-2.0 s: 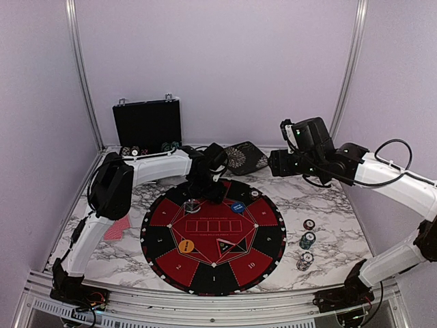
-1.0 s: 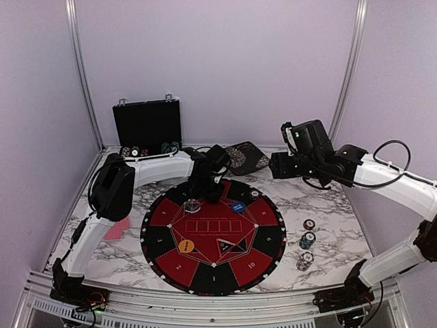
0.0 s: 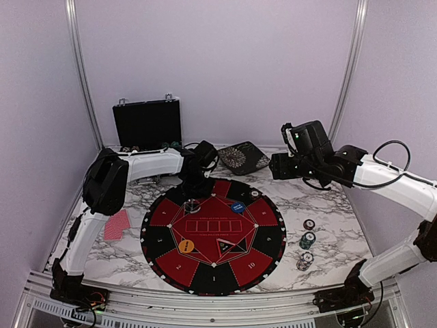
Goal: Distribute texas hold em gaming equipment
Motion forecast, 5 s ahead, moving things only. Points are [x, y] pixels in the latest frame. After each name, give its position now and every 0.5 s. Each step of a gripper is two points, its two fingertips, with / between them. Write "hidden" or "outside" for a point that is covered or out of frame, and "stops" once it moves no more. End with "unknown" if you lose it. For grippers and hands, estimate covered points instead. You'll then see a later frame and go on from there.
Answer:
robot's left gripper: [198, 192]/[207, 195] [188, 188]/[197, 191] [186, 188]/[195, 190] [184, 187]/[195, 190] [179, 185]/[198, 191] [178, 175]/[200, 181] [172, 158]/[196, 160] [171, 166]/[194, 169] stops
robot's right gripper: [270, 165]/[289, 163] [270, 165]/[289, 163] [270, 165]/[289, 163] [270, 165]/[289, 164] [270, 167]/[290, 165] [274, 173]/[295, 171] [299, 202]/[319, 202] [302, 215]/[319, 217] [301, 221]/[316, 222] stops

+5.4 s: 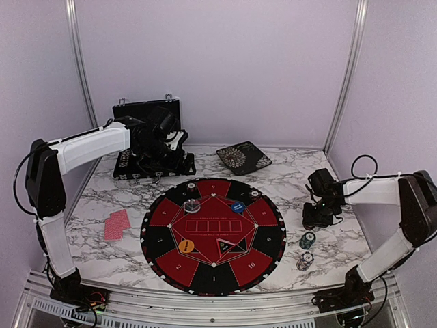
black and red chip stack: [309, 225] [307, 221] [298, 212] hidden hidden hidden hidden [181, 233] stops
robot's left gripper: [171, 170]/[194, 173] [171, 170]/[194, 173] [171, 171]/[194, 174] [158, 172]/[181, 173] [137, 180]/[160, 177] [128, 188]/[151, 184] [128, 188]/[150, 184] [129, 188]/[151, 184] [132, 194]/[155, 191] [152, 214]/[175, 214] [170, 226]/[193, 229]
robot's right gripper: [303, 222]/[313, 224] [302, 218]/[312, 220] [295, 210]/[304, 211] [272, 206]/[282, 205] [238, 211]/[248, 208] [197, 221]/[206, 216] [179, 228]/[188, 224] [176, 235]/[185, 230] [175, 227]/[192, 219] [215, 181]/[233, 176] [225, 183]/[243, 178]

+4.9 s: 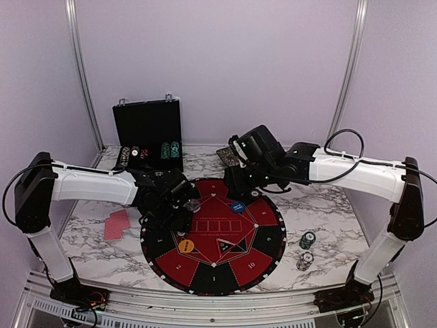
black and red chip stack: [181, 233] hidden hidden hidden hidden hidden hidden [150, 234] stops
robot's left gripper: [167, 226]/[190, 228] [173, 231]/[193, 234] [176, 232]/[191, 235] [175, 233]/[186, 235] [163, 235]/[174, 236] [146, 233]/[156, 234] [140, 232]/[157, 234] [142, 218]/[164, 221] [152, 198]/[178, 203] [153, 186]/[178, 189] [151, 188]/[174, 190]
robot's right gripper: [224, 181]/[242, 177] [227, 181]/[245, 176] [228, 183]/[246, 178] [229, 184]/[247, 180] [229, 185]/[247, 180] [229, 185]/[247, 180] [229, 185]/[247, 180] [231, 186]/[250, 181] [257, 187]/[276, 185] [291, 206]/[310, 206] [301, 221]/[319, 220]

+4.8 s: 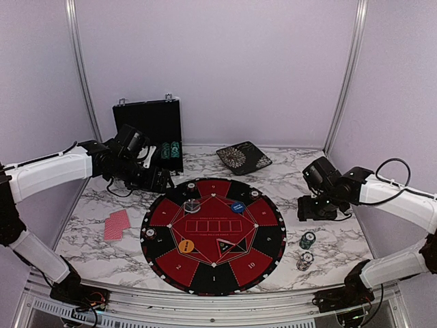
robot's right gripper: [298, 214]/[317, 214] [301, 226]/[320, 226] [301, 234]/[319, 235] [301, 235]/[316, 236] [303, 239]/[315, 239] [302, 238]/[313, 238] [303, 237]/[313, 237] [302, 230]/[313, 230] [289, 214]/[300, 213] [268, 196]/[278, 195] [247, 182]/[256, 180]

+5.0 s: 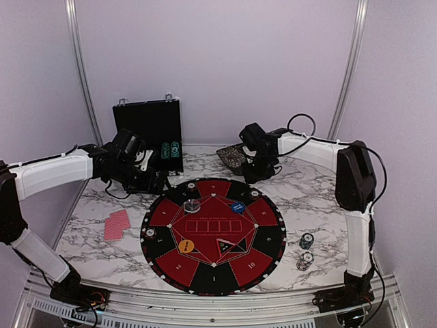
robot's right gripper: [247, 182]/[256, 180] [242, 185]/[251, 182] [241, 189]/[249, 186] [241, 190]/[250, 187] [241, 191]/[250, 187] [241, 190]/[251, 186] [240, 183]/[253, 178] [262, 178]/[278, 175] [285, 212]/[302, 209] [297, 231]/[315, 230] [298, 238]/[316, 237]

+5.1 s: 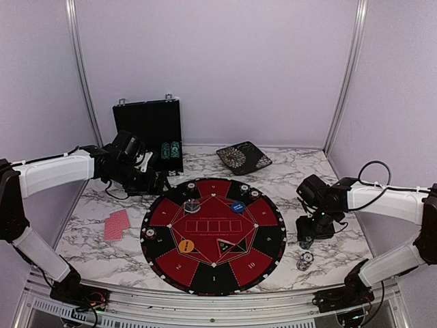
robot's right gripper: [298, 238]/[315, 237] [300, 239]/[313, 239] [300, 240]/[313, 239] [301, 240]/[312, 239] [302, 237]/[312, 237] [299, 230]/[310, 230] [279, 213]/[290, 211] [237, 206]/[247, 202] [216, 208]/[226, 203] [208, 206]/[217, 202] [206, 205]/[215, 201]

